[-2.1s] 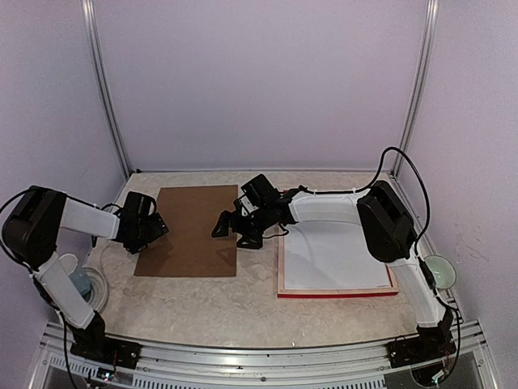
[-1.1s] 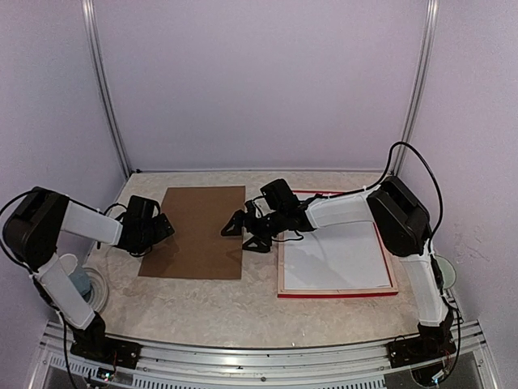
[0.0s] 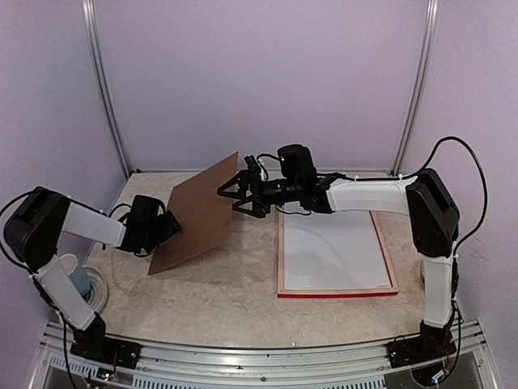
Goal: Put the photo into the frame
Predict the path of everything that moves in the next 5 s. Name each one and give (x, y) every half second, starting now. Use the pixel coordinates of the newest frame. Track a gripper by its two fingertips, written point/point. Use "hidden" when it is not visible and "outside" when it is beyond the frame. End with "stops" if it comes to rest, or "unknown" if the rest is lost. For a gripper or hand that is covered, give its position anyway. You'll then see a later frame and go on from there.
brown backing board: (197, 213) (196, 208) (194, 199) (190, 200) (185, 202) (172, 211) (171, 213) (175, 211) (180, 207) (190, 199) (203, 197)
robot's left gripper: (157, 239)/(178, 224) (164, 236)/(182, 219) (168, 232)/(185, 214) (170, 232)/(187, 214) (167, 205)/(183, 185) (173, 207)/(187, 186) (177, 210)/(191, 190) (183, 202)/(196, 181) (187, 196)/(200, 175) (194, 181)/(205, 159) (197, 174)/(206, 152)
robot's right gripper: (218, 193)/(232, 208) (212, 180)/(225, 197) (196, 161)/(206, 178) (187, 169)/(197, 185) (185, 171)/(196, 187) (183, 180)/(195, 196) (185, 186)/(197, 203) (187, 176)/(197, 194) (187, 174)/(197, 192) (188, 162)/(198, 179) (188, 153)/(198, 171)

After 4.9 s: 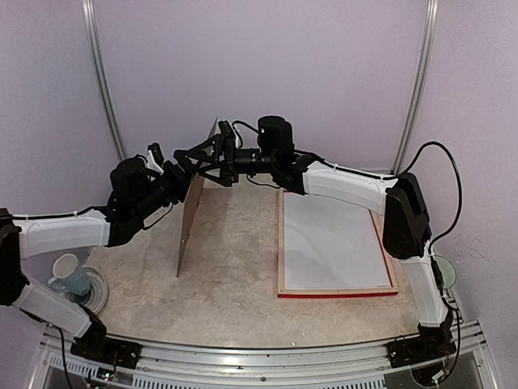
brown backing board: (197, 196) (246, 200) (238, 232) stops
robot's left gripper: (196, 176)/(206, 154) (209, 179)/(217, 156) (200, 201)/(210, 179) (178, 248)/(191, 226) (187, 272)/(199, 249) (201, 268)/(208, 246) (204, 267)/(210, 245) stops
robot's right gripper: (188, 155)/(198, 173) (178, 144)/(186, 162) (183, 167)/(193, 183) (238, 168)/(258, 178) (272, 199)/(297, 204) (295, 218)/(317, 224) (292, 212)/(312, 219) (295, 213)/(311, 221) (294, 219)/(307, 227) (295, 227)/(301, 231) (297, 234)/(297, 234)

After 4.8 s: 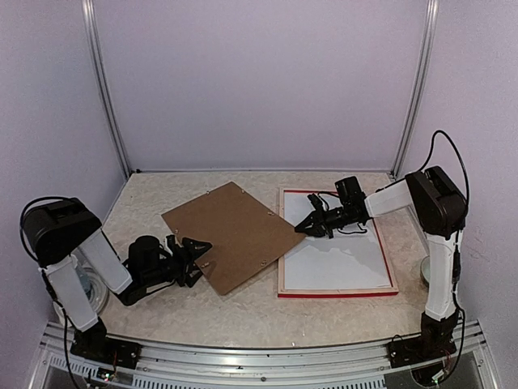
brown backing board: (231, 234) (242, 231) (267, 229) (290, 231) (299, 234) (301, 236) (301, 236) (295, 235) (272, 233) (259, 230) (250, 229)
red-edged picture frame with white sheet: (333, 241) (333, 241) (333, 241) (333, 241) (333, 241) (333, 241) (333, 241) (329, 241) (304, 239) (284, 239) (275, 238)
robot's left gripper: (206, 267)/(211, 245) (206, 268)/(211, 247) (208, 268)/(213, 247) (211, 267)/(216, 245) (212, 267)/(216, 245) (212, 267)/(216, 245) (212, 268)/(215, 246) (210, 269)/(214, 247) (197, 258)/(205, 238) (182, 243)/(193, 224) (181, 247)/(193, 228)
robot's right gripper: (297, 231)/(297, 231) (304, 229)/(304, 230) (334, 228)/(334, 229) (360, 242)/(360, 242) (365, 251)/(368, 253) (370, 251)/(387, 260) (379, 229)/(397, 242) (366, 221)/(382, 235) (336, 222)/(352, 232) (324, 226)/(340, 233) (321, 231)/(332, 235)

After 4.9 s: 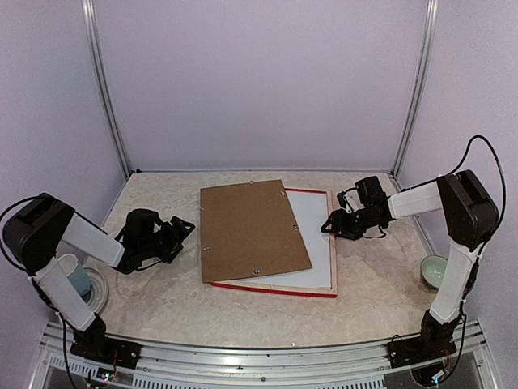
brown backing board: (251, 229) (247, 228) (247, 229) (237, 254) (239, 262) stops
red-edged picture frame with white sheet: (276, 238) (271, 238) (271, 239) (270, 259) (270, 267) stops
robot's left gripper: (182, 245)/(193, 226) (181, 248)/(193, 229) (178, 246)/(190, 227) (173, 246)/(184, 226) (166, 248)/(179, 226) (179, 204)/(192, 182) (205, 183)/(220, 165) (215, 200)/(230, 183) (219, 195)/(234, 179) (221, 201)/(236, 186) (223, 201)/(237, 185)
robot's right gripper: (322, 230)/(333, 234) (324, 233)/(330, 235) (325, 234)/(329, 235) (320, 246)/(325, 246) (322, 247)/(335, 249) (316, 222)/(335, 225) (290, 247)/(307, 250) (289, 260)/(303, 263) (290, 267)/(302, 271) (288, 267)/(299, 271) (285, 264)/(296, 269)

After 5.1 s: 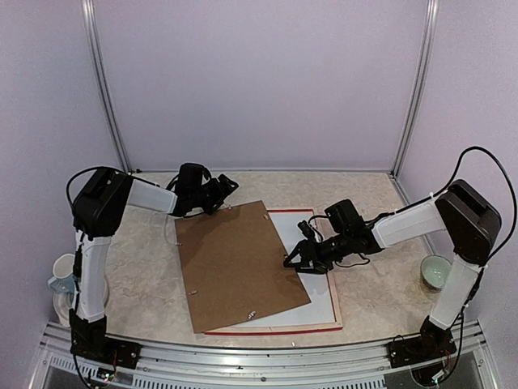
brown backing board: (239, 263) (239, 263) (239, 263) (235, 262) (229, 262) (229, 262) (229, 262) (233, 263) (241, 262) (253, 263) (261, 262)
robot's left gripper: (223, 202)/(237, 186) (223, 202)/(238, 186) (224, 202)/(238, 187) (224, 202)/(238, 186) (226, 201)/(240, 186) (236, 201)/(251, 186) (241, 202)/(255, 187) (234, 191)/(246, 174) (220, 204)/(232, 187) (207, 214)/(220, 197) (202, 223)/(216, 207)
robot's right gripper: (284, 265)/(296, 270) (285, 262)/(298, 267) (282, 265)/(294, 271) (283, 271)/(288, 275) (283, 273)/(284, 273) (283, 275)/(284, 275) (283, 274)/(283, 274) (287, 278)/(287, 278) (296, 275)/(296, 276) (309, 278)/(309, 278) (319, 278)/(319, 278)

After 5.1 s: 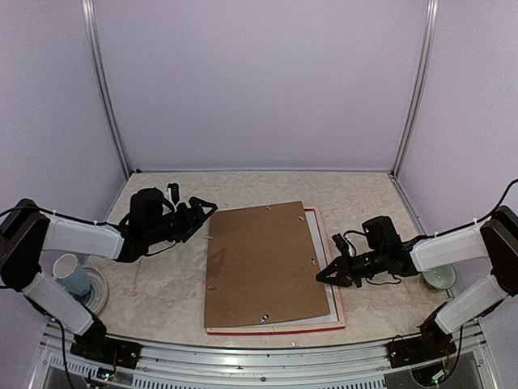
robot's left gripper: (202, 223)/(216, 207) (211, 234)/(227, 219) (211, 237)/(227, 222) (207, 238)/(225, 223) (212, 233)/(230, 219) (212, 229)/(230, 215) (207, 231)/(226, 218) (207, 236)/(228, 225) (209, 238)/(230, 227) (212, 240)/(234, 230) (213, 240)/(235, 230)

